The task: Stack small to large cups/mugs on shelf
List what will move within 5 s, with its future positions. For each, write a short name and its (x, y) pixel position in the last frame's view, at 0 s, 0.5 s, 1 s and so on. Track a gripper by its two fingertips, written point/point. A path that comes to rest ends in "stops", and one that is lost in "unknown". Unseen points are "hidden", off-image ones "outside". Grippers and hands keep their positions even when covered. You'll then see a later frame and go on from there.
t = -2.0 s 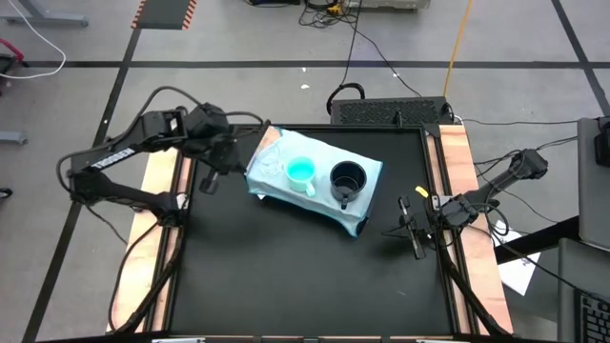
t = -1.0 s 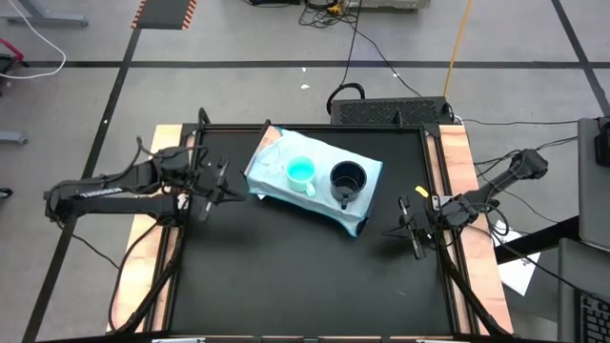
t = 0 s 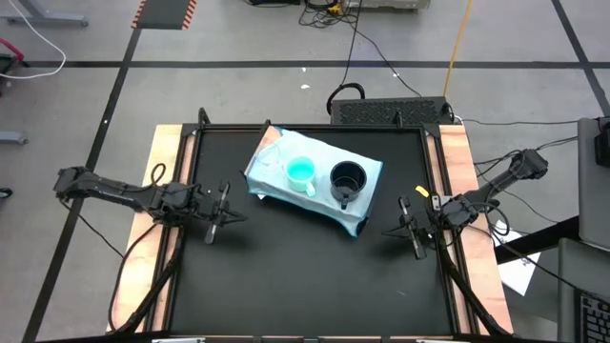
left gripper: (249, 219)/(249, 217) (249, 222)/(249, 220) (248, 217)/(248, 216) (249, 213)/(249, 211) (250, 210)/(250, 208) (250, 211)/(250, 209) (250, 215)/(250, 213) (248, 208)/(248, 206) (248, 207)/(248, 205) (248, 215)/(248, 213) (249, 218)/(249, 216)
right gripper: (381, 232)/(381, 234) (381, 232)/(381, 234) (381, 224)/(381, 226) (380, 218)/(380, 220) (379, 216)/(379, 218) (378, 216)/(378, 218) (378, 220)/(378, 222) (379, 217)/(379, 219) (377, 211)/(377, 212) (377, 216)/(377, 218) (376, 218)/(376, 220)

